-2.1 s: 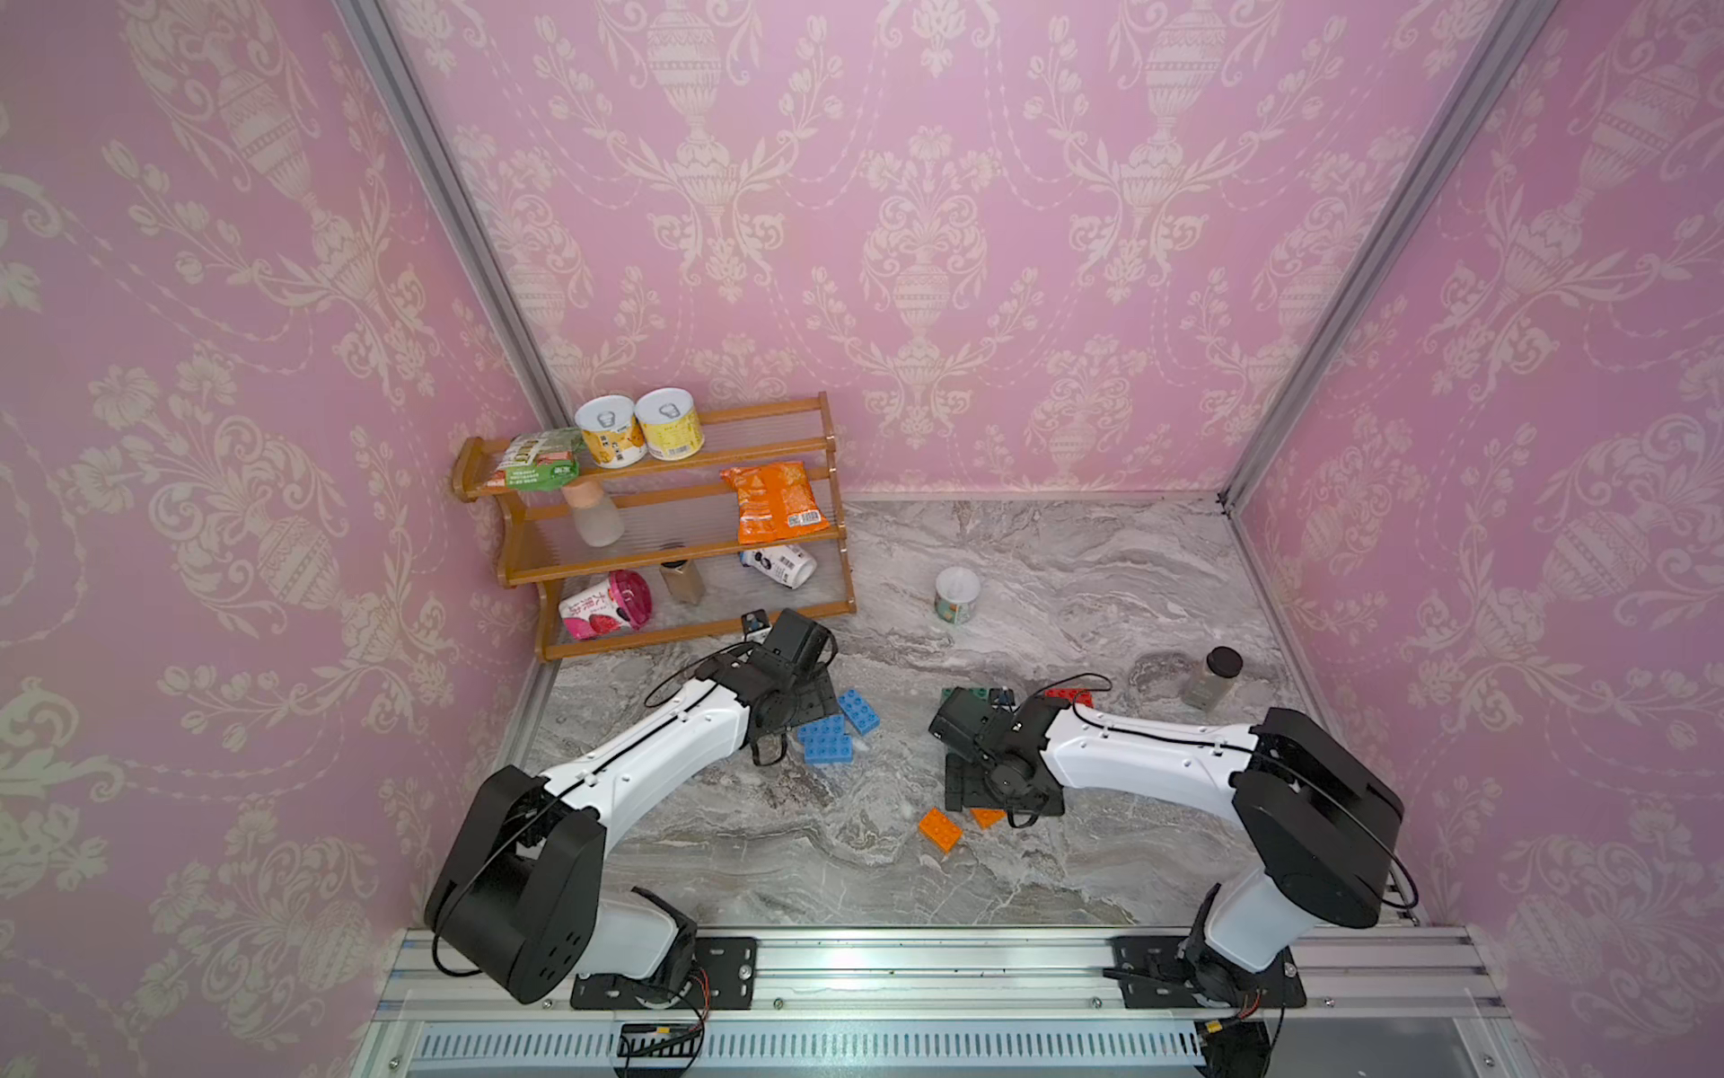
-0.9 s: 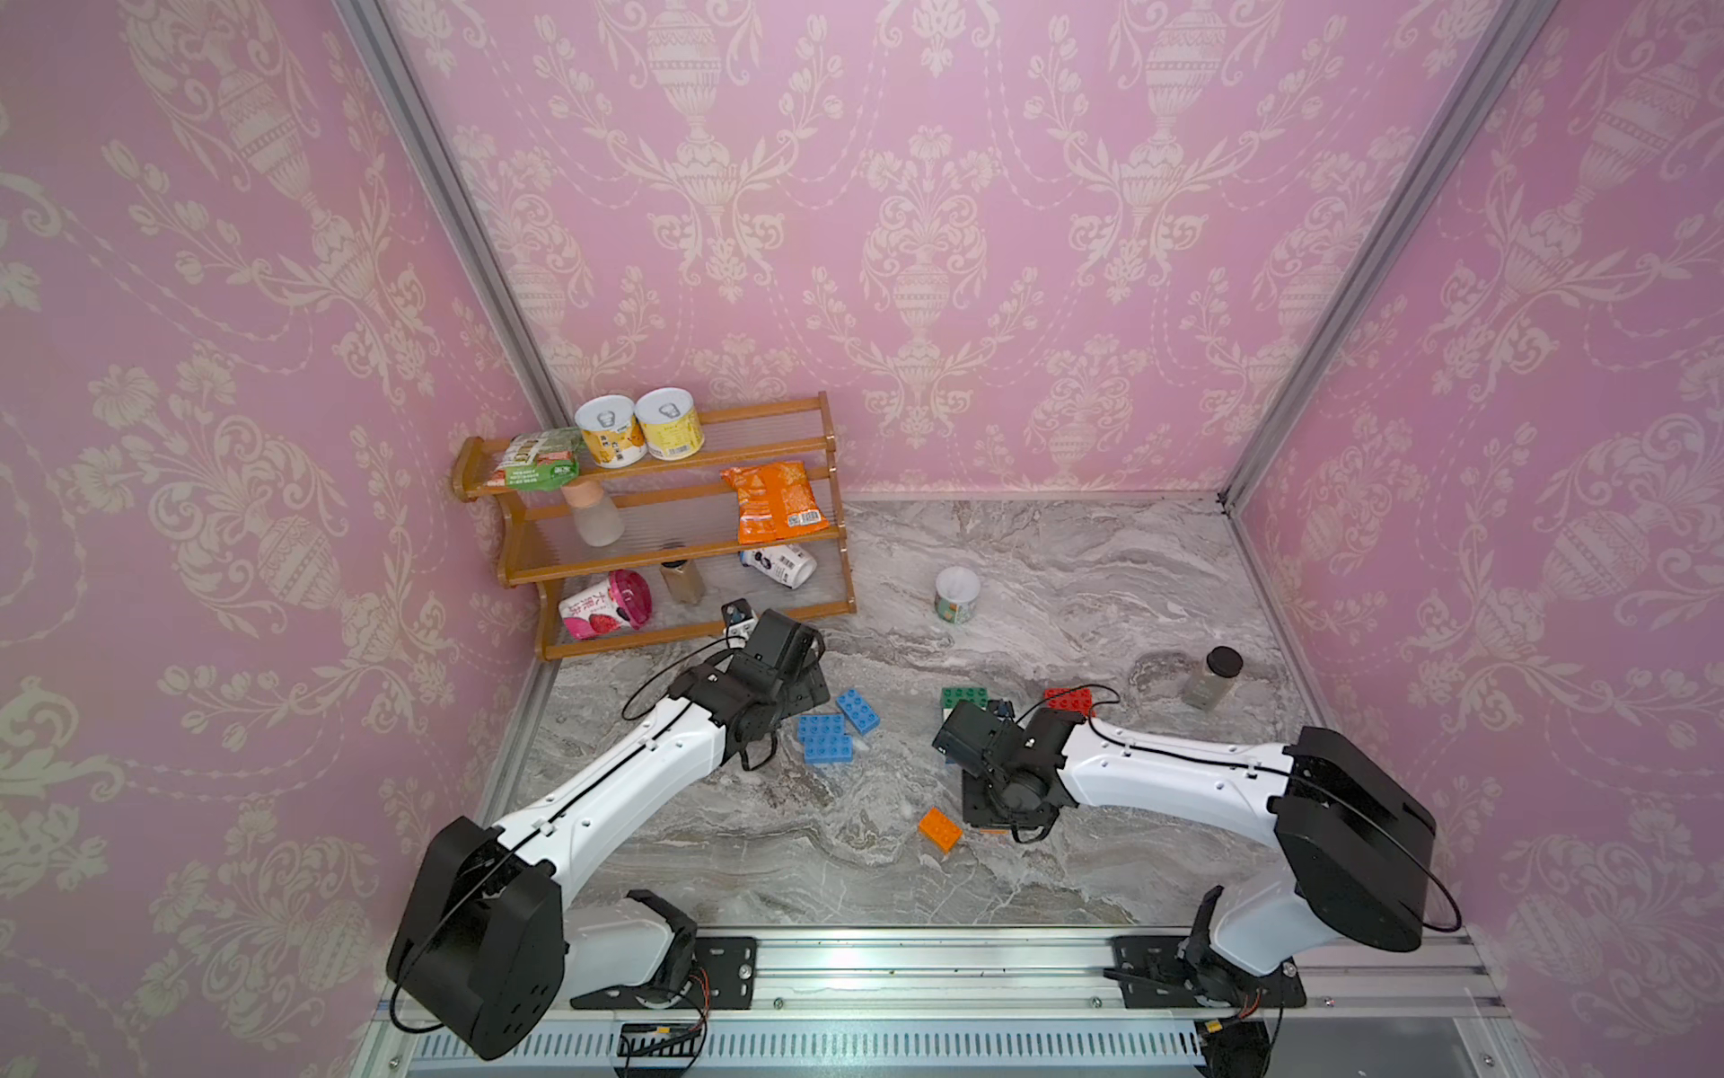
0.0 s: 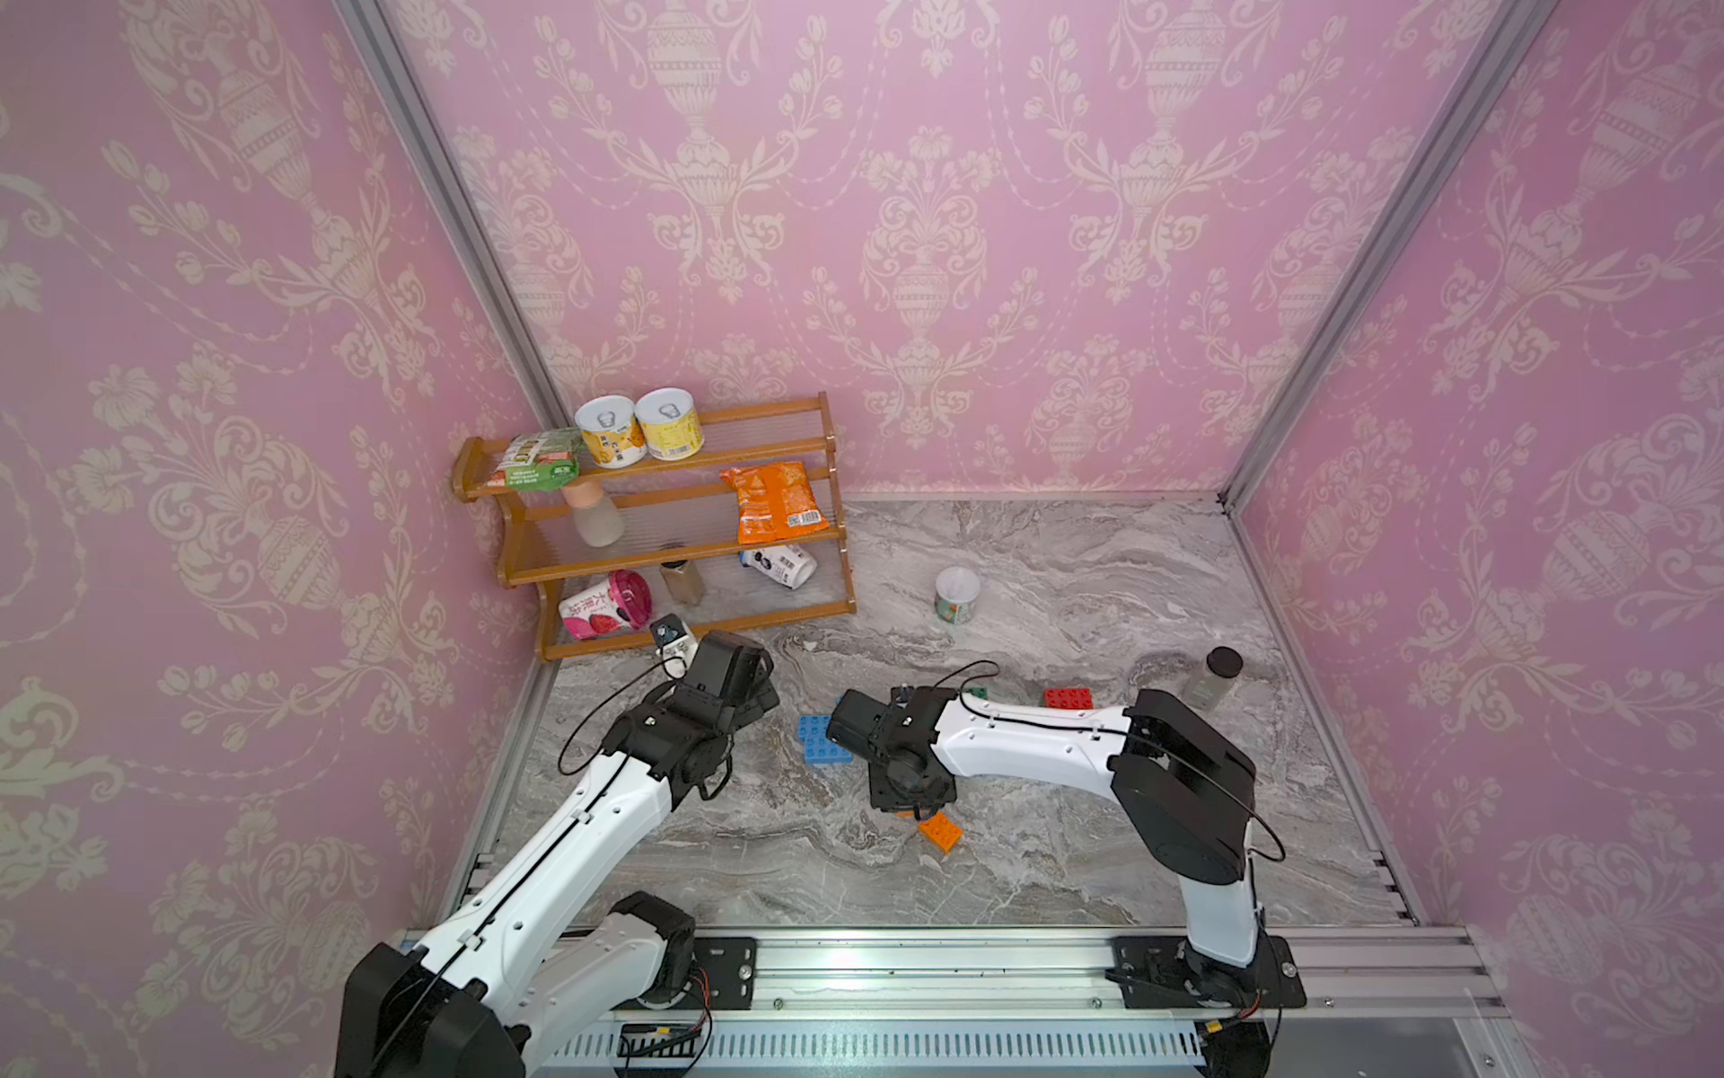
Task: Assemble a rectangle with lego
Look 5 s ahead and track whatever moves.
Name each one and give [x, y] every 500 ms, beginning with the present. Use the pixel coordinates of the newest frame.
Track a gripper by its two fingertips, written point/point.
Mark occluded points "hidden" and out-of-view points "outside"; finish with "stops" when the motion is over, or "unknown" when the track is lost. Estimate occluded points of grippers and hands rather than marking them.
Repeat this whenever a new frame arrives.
robot's right gripper: [894, 796]/[917, 794] [881, 817]/[925, 815] [888, 800]/[949, 796] [919, 834]/[978, 826] [920, 858]/[963, 847] [906, 866]/[930, 860] [894, 860]/[919, 857] [894, 846]/[920, 844] stops

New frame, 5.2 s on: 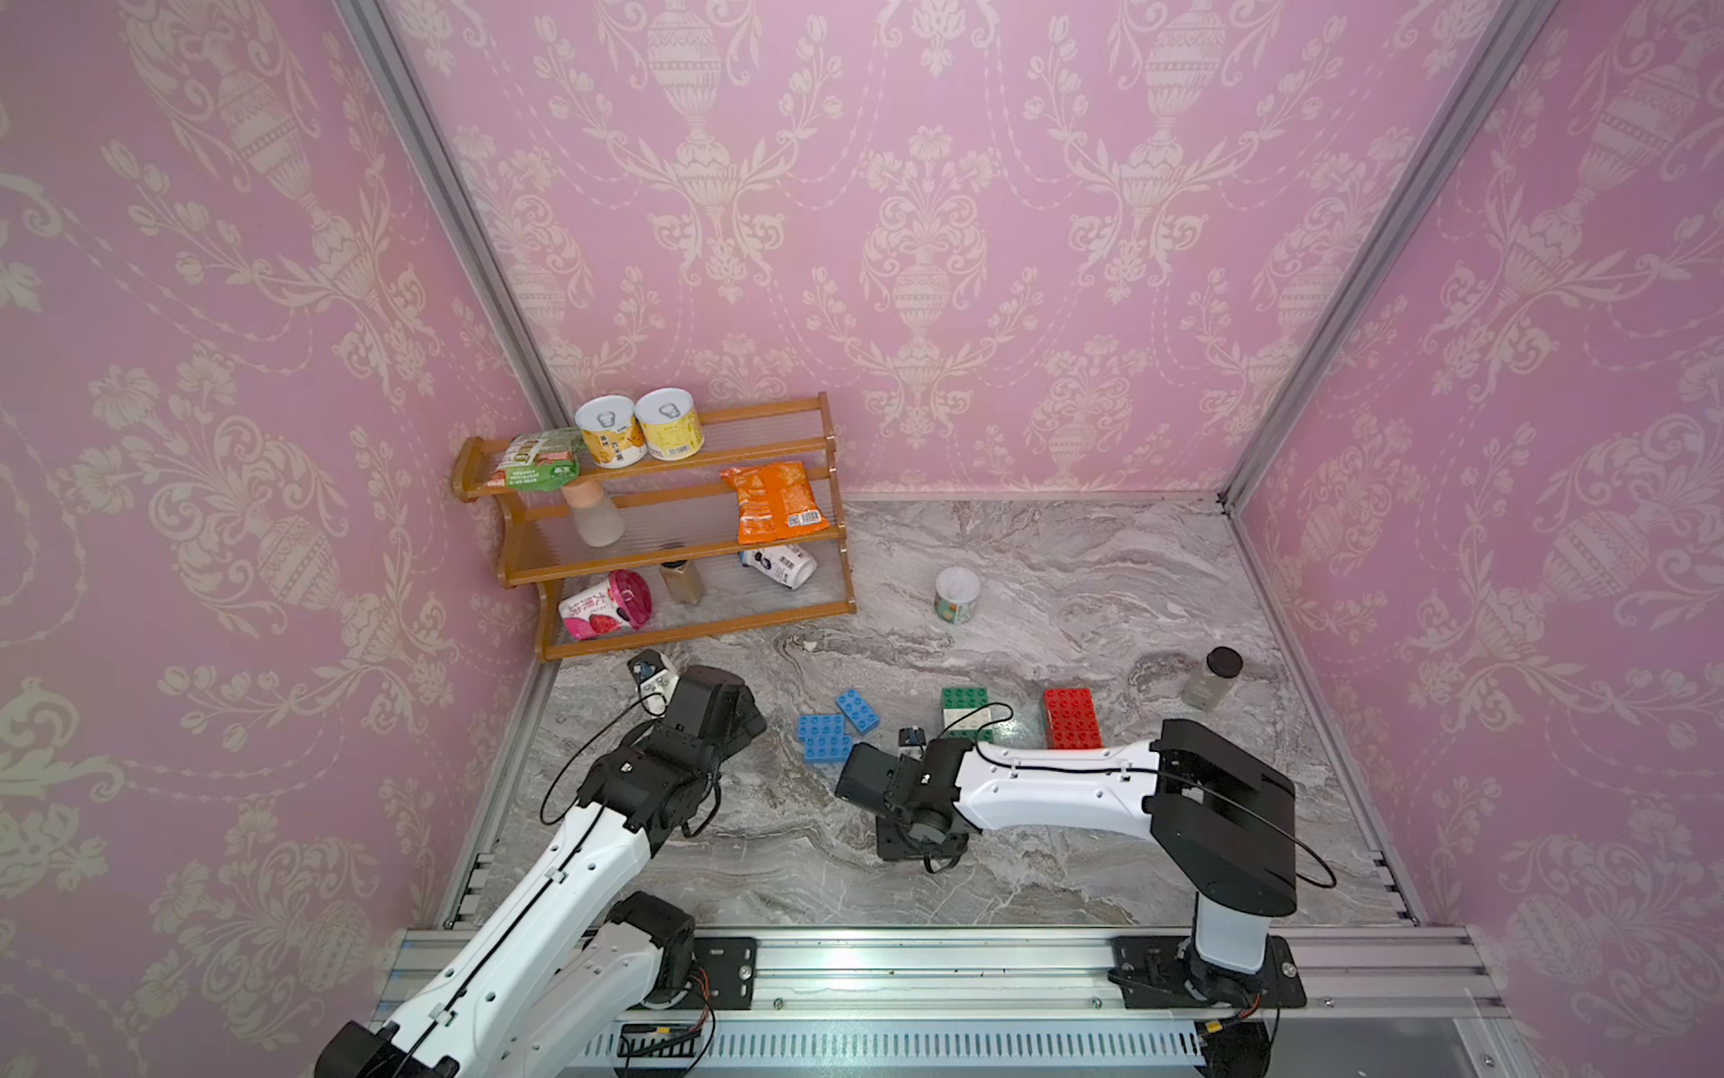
robot's left gripper: [676, 741]/[740, 699] [675, 741]/[739, 699] [709, 725]/[773, 695] [755, 745]/[819, 727] [789, 747]/[849, 740] [797, 745]/[855, 741] [804, 745]/[851, 742] [803, 749]/[850, 745] [808, 747]/[853, 742] [857, 770]/[906, 765] [899, 790]/[948, 788]
robot's right gripper: [895, 843]/[925, 841] [887, 837]/[938, 834] [914, 777]/[988, 778] [972, 767]/[1045, 777] [981, 771]/[1053, 782] [980, 771]/[1051, 785] [978, 772]/[1049, 785] [980, 774]/[1050, 788] [993, 771]/[1065, 785] [1048, 780]/[1126, 788] [1087, 787]/[1167, 798]

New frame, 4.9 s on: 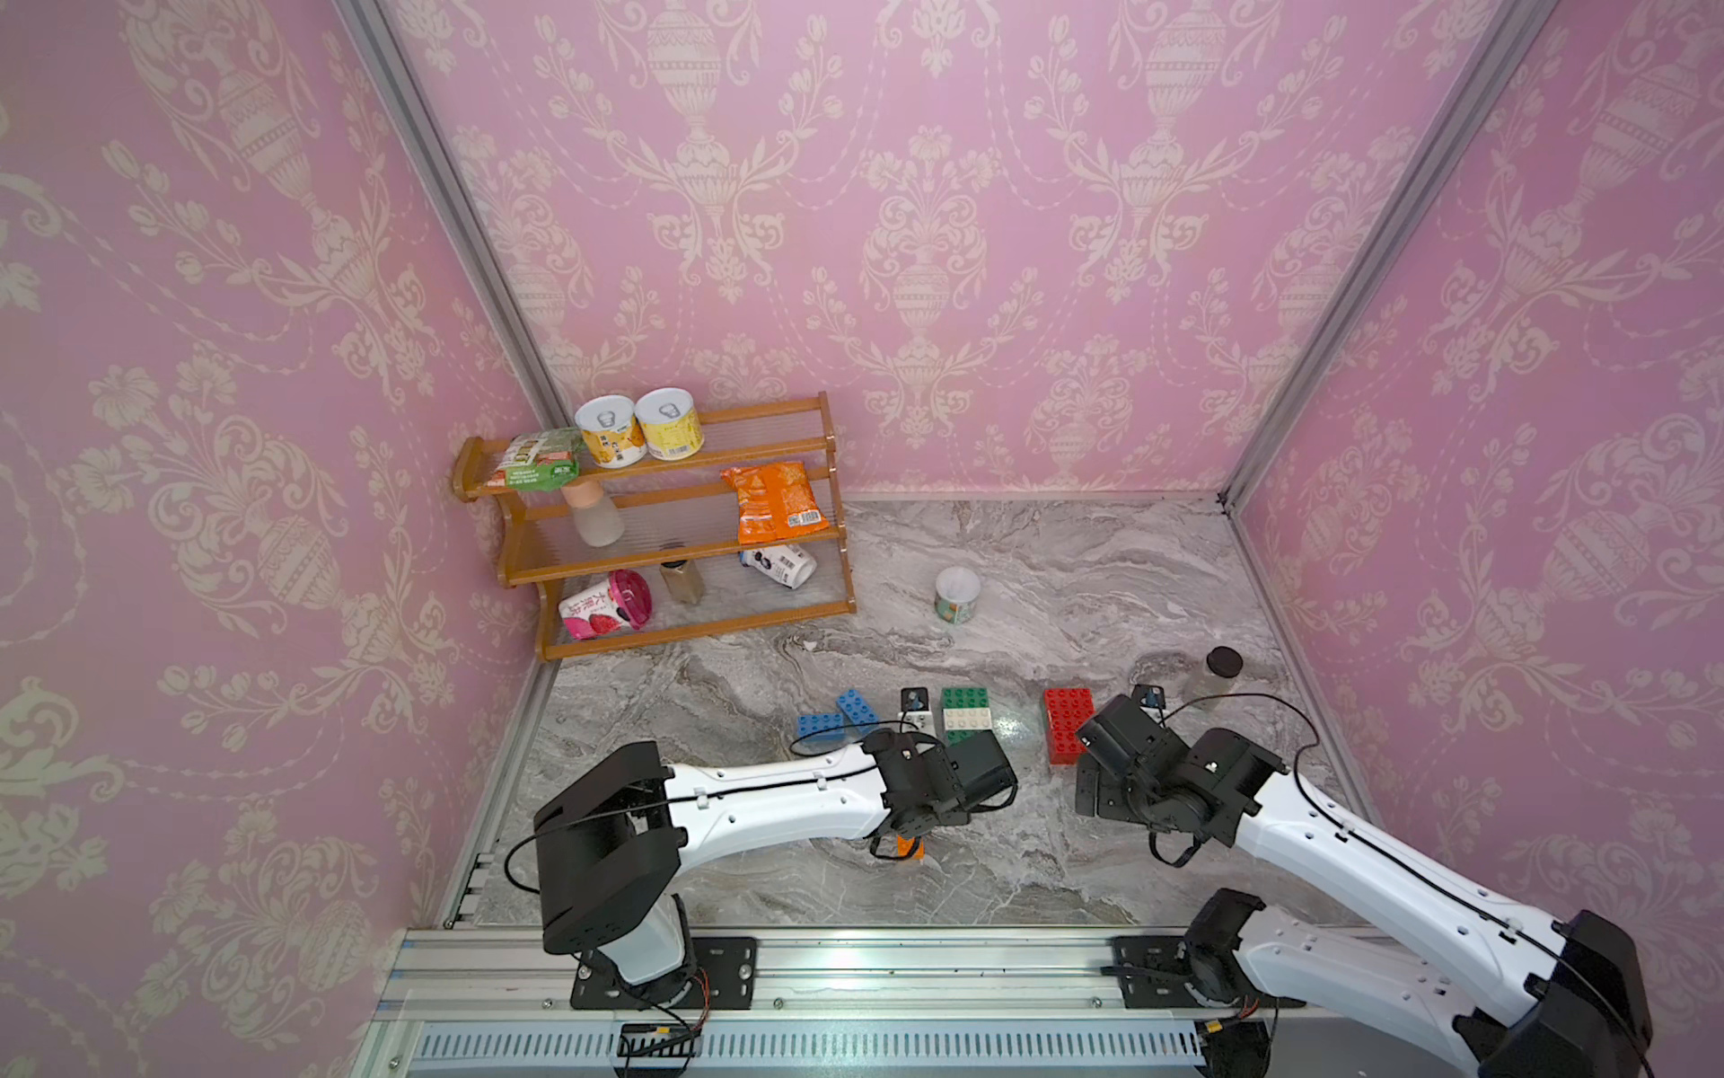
robot's right gripper: [1087, 785]/[1167, 796] [1085, 790]/[1164, 798] [1121, 771]/[1202, 794] [1115, 766]/[1193, 790] stops

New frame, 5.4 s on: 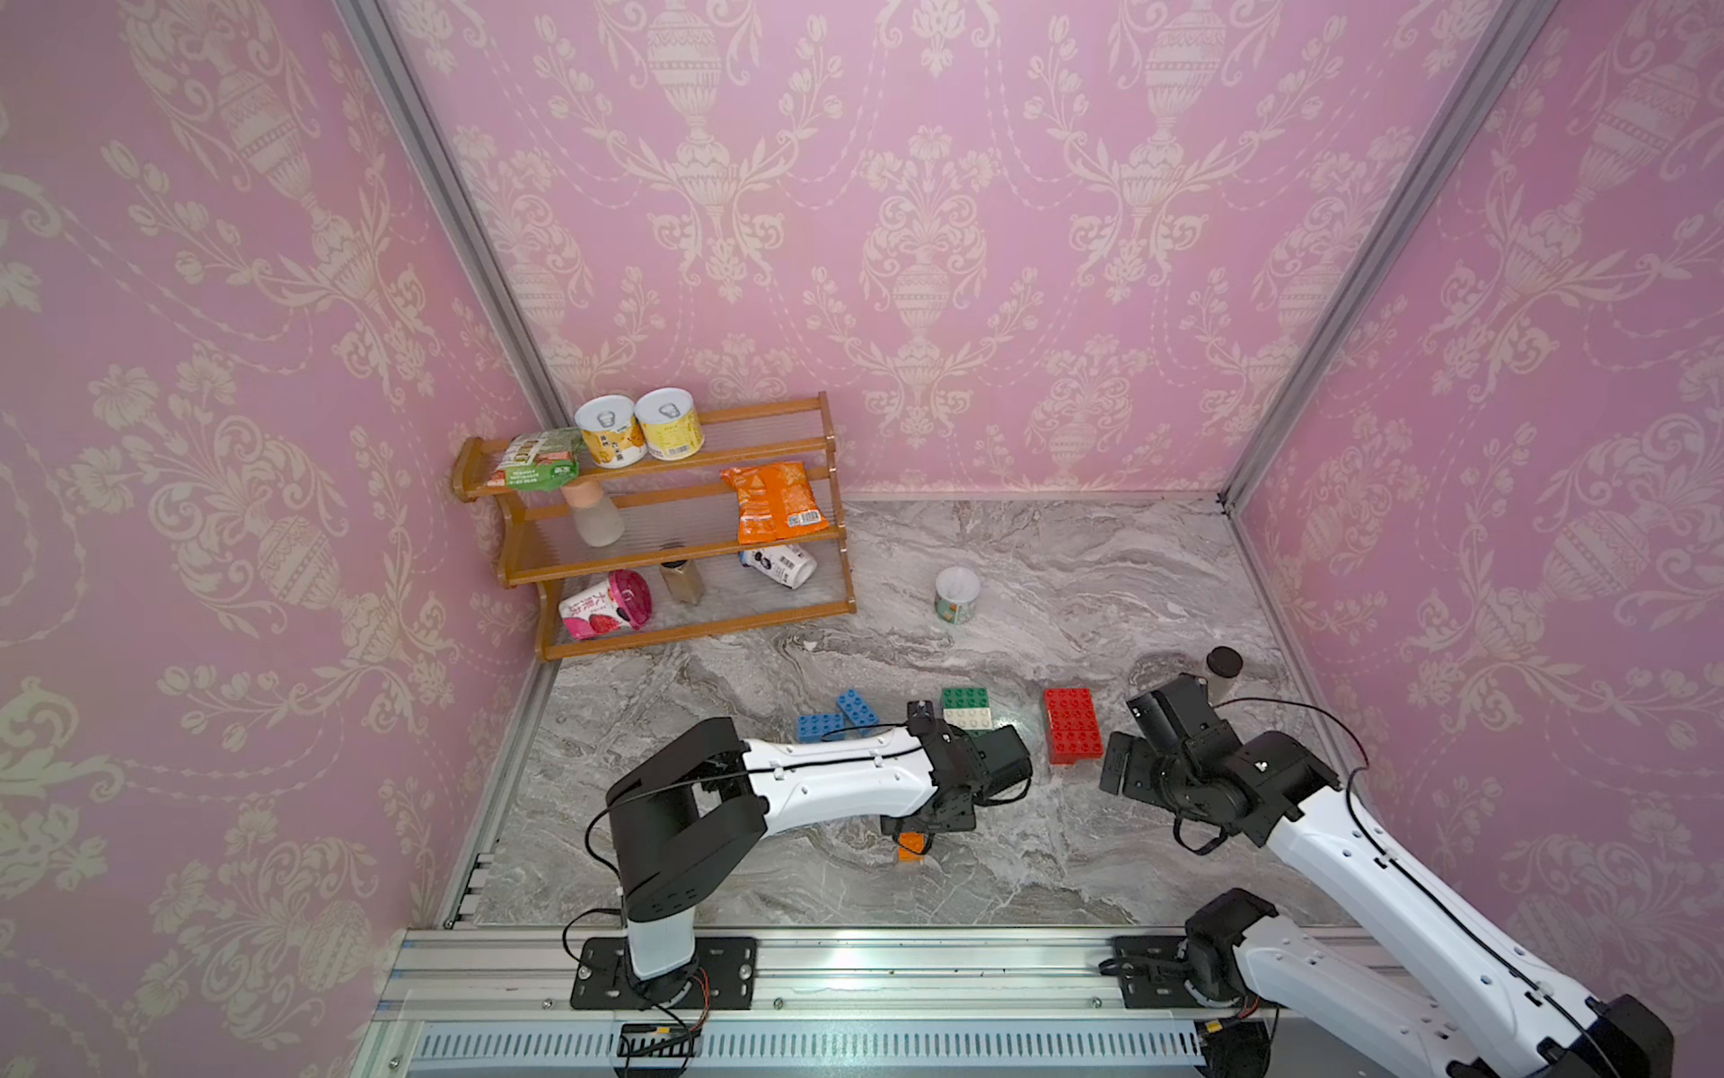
robot's left gripper: [897, 811]/[945, 809] [896, 813]/[944, 810] [897, 813]/[944, 809] [895, 809]/[943, 807] [882, 801]/[954, 799] [839, 736]/[912, 731] [775, 726]/[845, 722] [787, 734]/[851, 731] [797, 728]/[842, 725] [795, 727]/[840, 722] [842, 777]/[894, 772]

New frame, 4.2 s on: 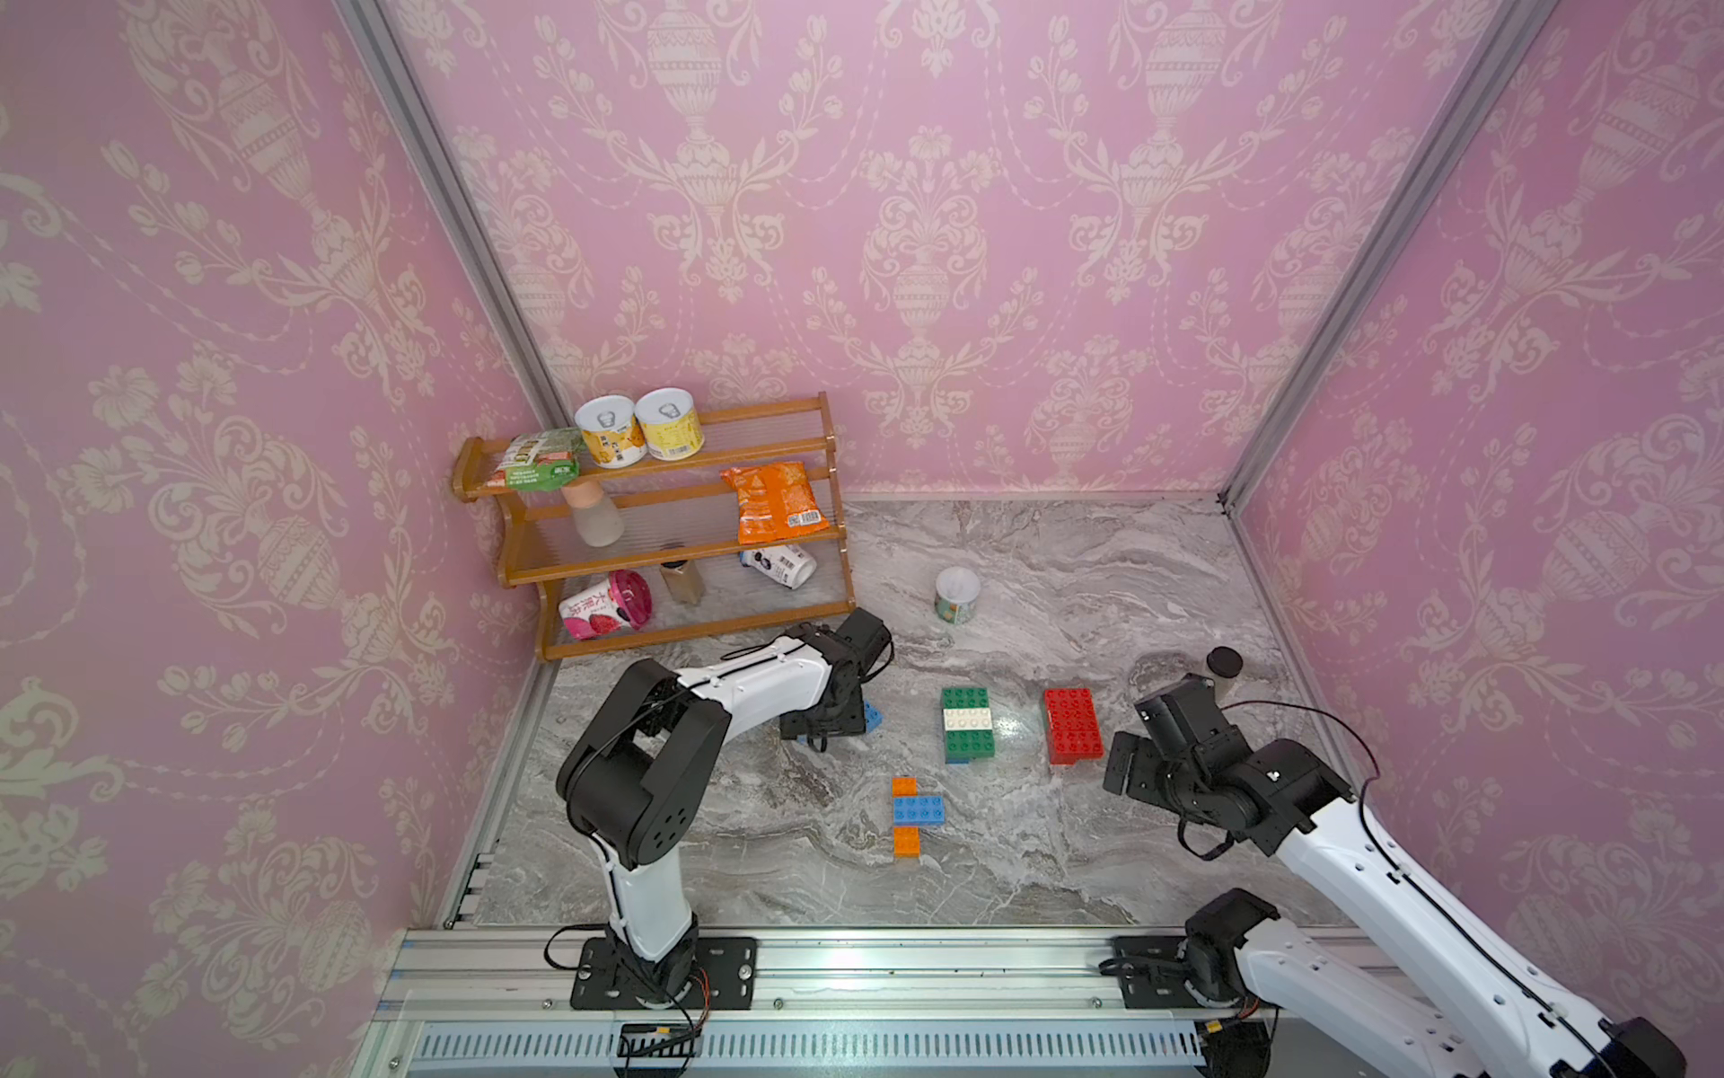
robot's left gripper: [798, 727]/[842, 724] [807, 723]/[854, 716] [858, 800]/[910, 797] [891, 773]/[942, 772] [894, 771]/[942, 771] [891, 780]/[939, 781] stops

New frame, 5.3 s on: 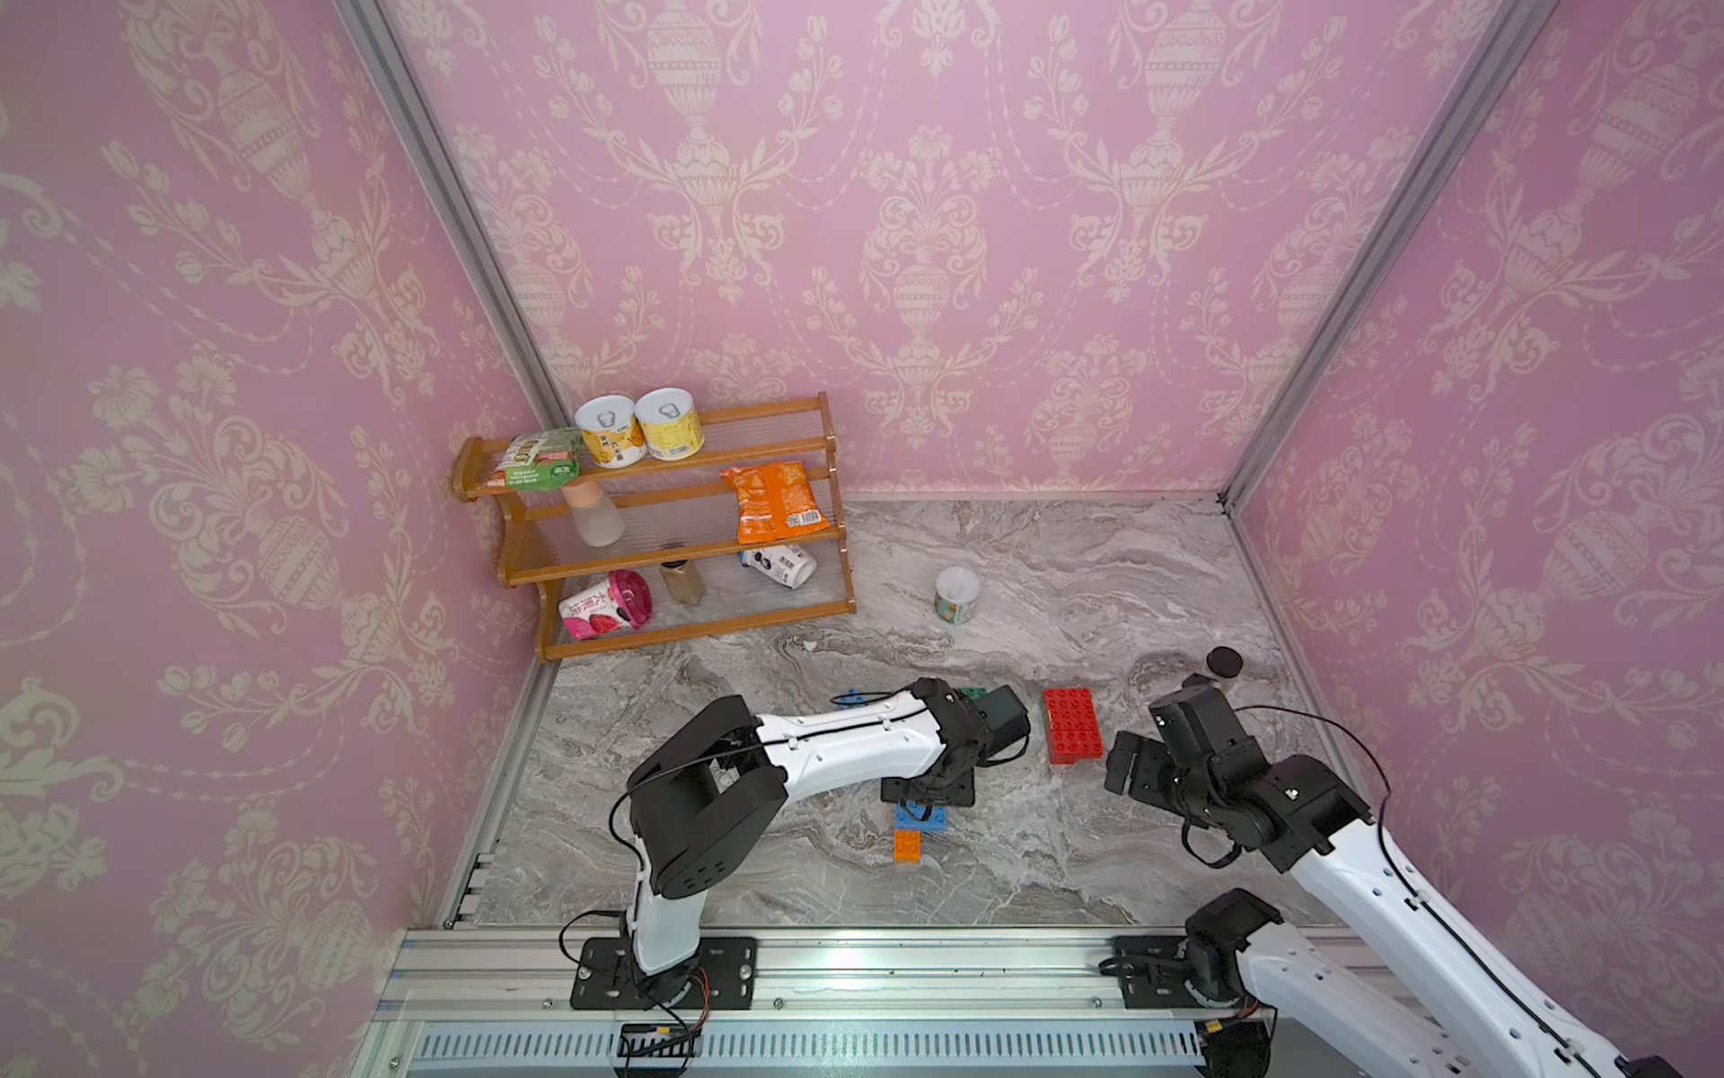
orange lego brick: [908, 841] [908, 844] [908, 844] [894, 827] [888, 822] stops
blue lego brick: [921, 817] [921, 819] [921, 819] [908, 803] [901, 798] [893, 793] stops
robot's left gripper: [898, 787]/[946, 790] [896, 791]/[944, 794] [895, 792]/[942, 796] [881, 776]/[927, 776] [872, 766]/[918, 765] [850, 762]/[919, 762] [833, 714]/[901, 719] [824, 691]/[882, 725] [824, 694]/[879, 727] [813, 684]/[866, 706] [825, 683]/[866, 696]

